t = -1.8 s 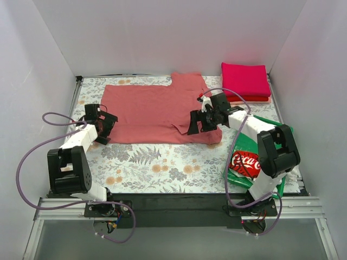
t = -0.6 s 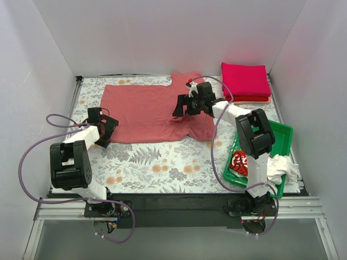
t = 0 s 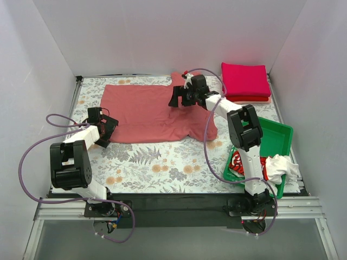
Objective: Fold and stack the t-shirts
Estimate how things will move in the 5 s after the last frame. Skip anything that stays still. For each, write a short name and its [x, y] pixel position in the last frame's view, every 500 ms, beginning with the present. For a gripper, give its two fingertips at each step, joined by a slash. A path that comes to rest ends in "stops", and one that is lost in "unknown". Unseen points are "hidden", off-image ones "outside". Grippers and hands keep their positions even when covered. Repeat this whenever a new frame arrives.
salmon pink t-shirt: [160, 111] [160, 111] [161, 111] [162, 115] [163, 127] [163, 132] stops
robot's left gripper: [109, 142]/[116, 126] [107, 145]/[115, 128] [107, 136]/[114, 120] [107, 142]/[113, 125] [106, 158]/[110, 139] [103, 167]/[107, 148] [96, 133]/[103, 114] [98, 112]/[107, 97] [102, 114]/[108, 105] [101, 110]/[107, 103] [101, 110]/[104, 106]
robot's right gripper: [169, 105]/[181, 103] [178, 115]/[190, 113] [189, 135]/[203, 134] [193, 140]/[206, 138] [199, 159]/[211, 156] [200, 165]/[212, 162] [198, 142]/[212, 138] [208, 140]/[224, 137] [210, 139]/[227, 136] stops

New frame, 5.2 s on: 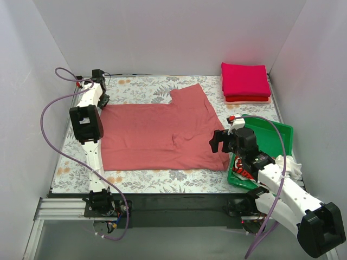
salmon pink t-shirt: [163, 134] [163, 134] [163, 134] [163, 134] [163, 134] [163, 134] [163, 134] [163, 135] [161, 137] [160, 141] [160, 144]
robot's left gripper: [101, 109]/[103, 107] [103, 109]/[104, 109] [106, 114]/[106, 113] [107, 111]/[108, 111] [107, 113]/[108, 113] [107, 112]/[108, 111] [107, 112]/[108, 111] [107, 112]/[107, 111] [105, 117]/[106, 116] [101, 118]/[101, 117] [96, 121]/[96, 120]
robot's right gripper: [210, 141]/[227, 138] [210, 141]/[226, 139] [196, 98]/[213, 97] [190, 82]/[205, 81] [189, 83]/[202, 84] [188, 85]/[196, 85] [192, 86]/[192, 86] [190, 88]/[190, 88] [195, 103]/[195, 103] [204, 111]/[204, 111] [209, 117]/[209, 117]

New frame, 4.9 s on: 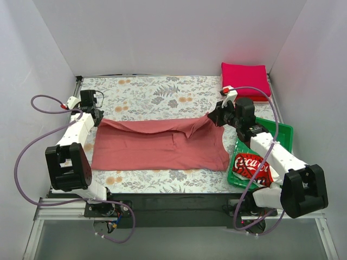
robot's left gripper: [97, 121]/[98, 120] [96, 126]/[97, 125] [97, 132]/[98, 131] [94, 147]/[100, 132] [100, 137]/[106, 120] [115, 143]/[123, 128] [107, 152]/[115, 136] [107, 144]/[113, 126] [119, 151]/[127, 135] [137, 159]/[149, 146] [167, 167]/[181, 157]
robot's right gripper: [208, 114]/[208, 114] [210, 122]/[210, 122] [213, 126]/[213, 126] [215, 141]/[221, 139] [210, 141]/[225, 137] [191, 146]/[204, 143] [203, 155]/[218, 153] [188, 146]/[201, 141] [187, 139]/[201, 140] [177, 109]/[191, 110] [165, 99]/[176, 100]

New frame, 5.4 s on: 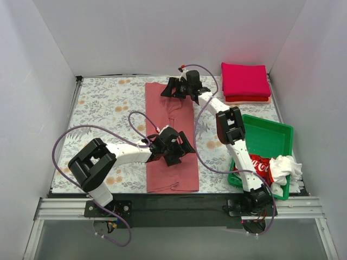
salmon pink t-shirt: [171, 138] [170, 138] [170, 138] [170, 138] [170, 138] [170, 138] [170, 140] [170, 140] [170, 132] [170, 124] [170, 120]
robot's left gripper: [180, 161]/[195, 152] [173, 159]/[191, 152] [145, 177]/[163, 168] [141, 188]/[150, 183] [146, 189]/[147, 188] [146, 190]/[147, 189] [145, 191]/[146, 190] [145, 190]/[146, 189] [149, 162]/[150, 161] [150, 134]/[151, 134] [149, 121]/[150, 121]
robot's right gripper: [162, 95]/[172, 96] [165, 88]/[175, 88] [187, 128]/[203, 125] [187, 166]/[201, 162] [187, 173]/[202, 169] [186, 191]/[199, 184] [194, 190]/[194, 190] [195, 190]/[195, 190] [190, 166]/[190, 166] [187, 140]/[187, 140] [186, 124]/[186, 124]

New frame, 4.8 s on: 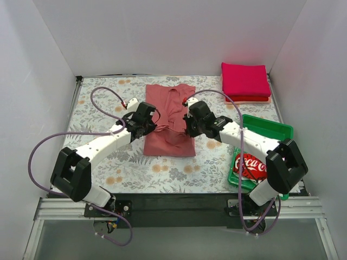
salmon pink t-shirt: [170, 121] [170, 119] [170, 117] [170, 117] [170, 117] [170, 117] [170, 117] [170, 117] [170, 119] [172, 131] [176, 146]
robot's left gripper: [151, 127]/[151, 126] [150, 119]/[151, 119] [150, 117]/[150, 117] [142, 121]/[156, 113] [136, 130]/[150, 119] [138, 153]/[151, 142] [142, 154]/[149, 148] [143, 150]/[148, 145] [145, 147]/[145, 147] [152, 167]/[153, 166] [154, 185]/[154, 184]
robot's right gripper: [187, 132]/[187, 132] [187, 121]/[187, 121] [188, 119]/[188, 119] [181, 119]/[195, 116] [187, 130]/[201, 128] [191, 147]/[204, 147] [188, 148]/[198, 149] [187, 147]/[193, 148] [190, 149]/[190, 149] [195, 165]/[195, 165] [203, 180]/[203, 180]

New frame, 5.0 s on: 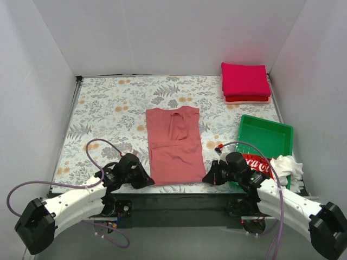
salmon pink t-shirt: [176, 146] [175, 148] [173, 141] [173, 135] [173, 130] [172, 126] [172, 122] stops
robot's left gripper: [153, 183]/[154, 182] [155, 180]/[155, 180] [153, 163]/[154, 162] [152, 142]/[153, 141] [147, 123]/[148, 122] [145, 111]/[146, 111] [146, 104]/[147, 104] [148, 104]/[149, 104] [140, 110]/[153, 101] [129, 108]/[143, 97] [124, 127]/[137, 115]
robot's right gripper: [203, 179]/[203, 179] [203, 178]/[203, 178] [200, 156]/[200, 156] [200, 138]/[200, 138] [198, 123]/[198, 123] [197, 112]/[197, 112] [197, 104]/[197, 104] [196, 105]/[196, 105] [191, 104]/[203, 105] [201, 101]/[216, 100] [211, 116]/[226, 116]

